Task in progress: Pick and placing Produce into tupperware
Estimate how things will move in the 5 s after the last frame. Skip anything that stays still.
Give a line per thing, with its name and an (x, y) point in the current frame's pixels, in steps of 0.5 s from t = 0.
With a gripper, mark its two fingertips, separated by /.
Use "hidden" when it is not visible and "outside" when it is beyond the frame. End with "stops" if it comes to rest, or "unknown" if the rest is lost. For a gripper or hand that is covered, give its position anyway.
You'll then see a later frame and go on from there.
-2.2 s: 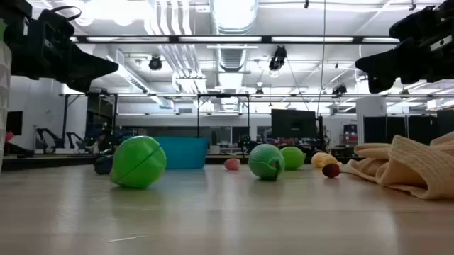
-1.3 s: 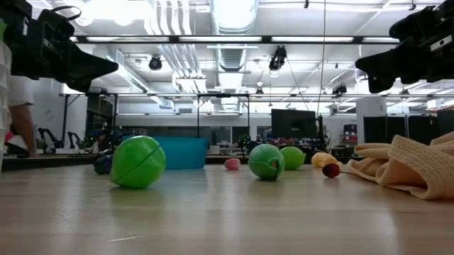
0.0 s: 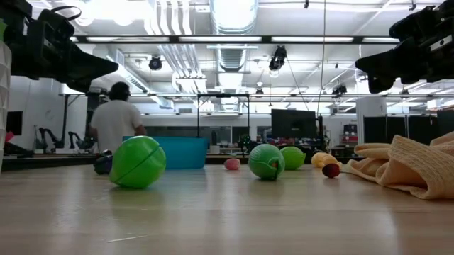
robot's left gripper: (117, 53)/(117, 53) (117, 53)/(117, 53) (117, 53)/(117, 53) (117, 53)/(117, 53) (117, 53)/(117, 53) (116, 52)/(116, 52) (117, 21)/(116, 20) outside outside outside (129, 1)/outside
robot's right gripper: (356, 65)/(356, 65) (356, 65)/(356, 65) (356, 65)/(356, 65) (356, 65)/(356, 65) (356, 63)/(356, 63) (355, 63)/(355, 63) (354, 26)/(351, 29) outside (330, 16)/(328, 25) (311, 31)/(315, 43) (301, 54)/(308, 63)

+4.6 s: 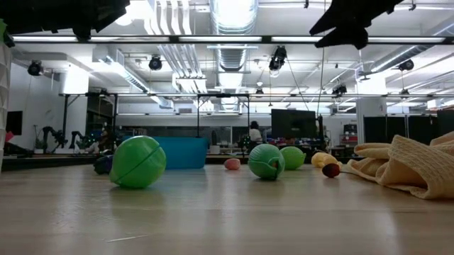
robot's right gripper: (309, 36)/(314, 47) (299, 55)/(307, 64) (302, 65)/(306, 69) (303, 66)/(307, 70) (316, 80)/(327, 86) (320, 115)/(335, 117) (325, 141)/(342, 140) (330, 159)/(347, 154) (329, 169)/(347, 163) (329, 171)/(346, 166) (333, 173)/(344, 170)

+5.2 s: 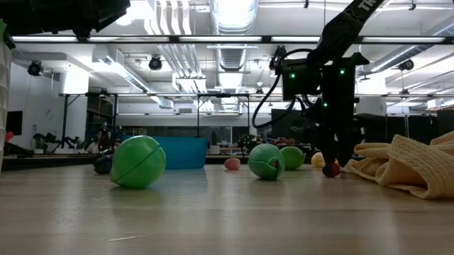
yellow toy banana: (336, 165) (337, 165) (338, 165) (337, 161) (325, 157) (297, 99) (279, 50) (275, 35) (270, 41) (242, 60) (198, 78)
robot's right gripper: (336, 174)/(345, 171) (340, 174)/(343, 173) (341, 173)/(342, 172) (336, 163)/(337, 162) (321, 158)/(323, 157) (293, 106)/(294, 107) (271, 42)/(271, 43) (270, 35)/(270, 36) (268, 31)/(267, 32) (237, 61)/(237, 62) (191, 79)/(191, 79)

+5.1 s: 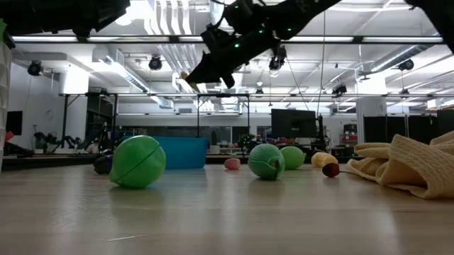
yellow toy banana: (189, 81) (182, 81) (185, 88) (189, 100) (189, 107) (188, 111) (187, 117) (185, 125) (187, 133) (187, 137) (188, 139)
robot's right gripper: (187, 81)/(188, 82) (180, 81)/(180, 81) (184, 89)/(184, 89) (188, 100)/(188, 100) (187, 106)/(187, 106) (186, 111)/(187, 112) (185, 113)/(186, 113) (182, 126)/(183, 126) (184, 134)/(184, 134) (185, 137)/(185, 137) (186, 138)/(187, 139)

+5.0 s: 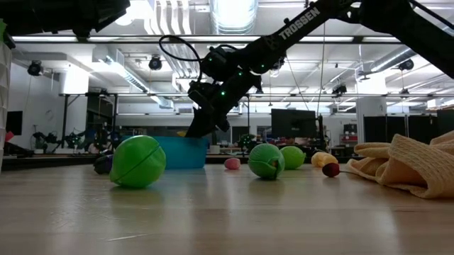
robot's right gripper: (186, 138)/(187, 139) (186, 138)/(187, 139) (186, 138)/(187, 139) (186, 138)/(189, 140) (166, 113)/(168, 117) (163, 55)/(162, 61) (198, 24)/(195, 30) (230, 15)/(227, 22) (235, 41)/(235, 55) (236, 45)/(237, 59) (263, 61)/(261, 72)

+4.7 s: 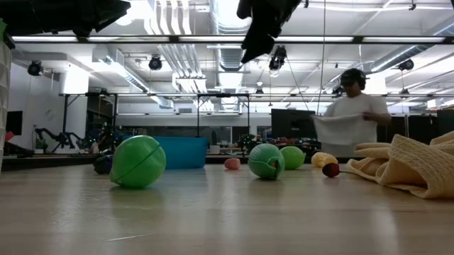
robot's right gripper: (244, 50)/(243, 62) (270, 60)/(266, 72) (295, 40)/(290, 54) (319, 57)/(316, 68) (320, 99)/(322, 103) (321, 111)/(321, 105) (319, 110)/(321, 107) (318, 62)/(310, 89) (325, 58)/(314, 88) (335, 73)/(326, 96) (337, 96)/(331, 115)

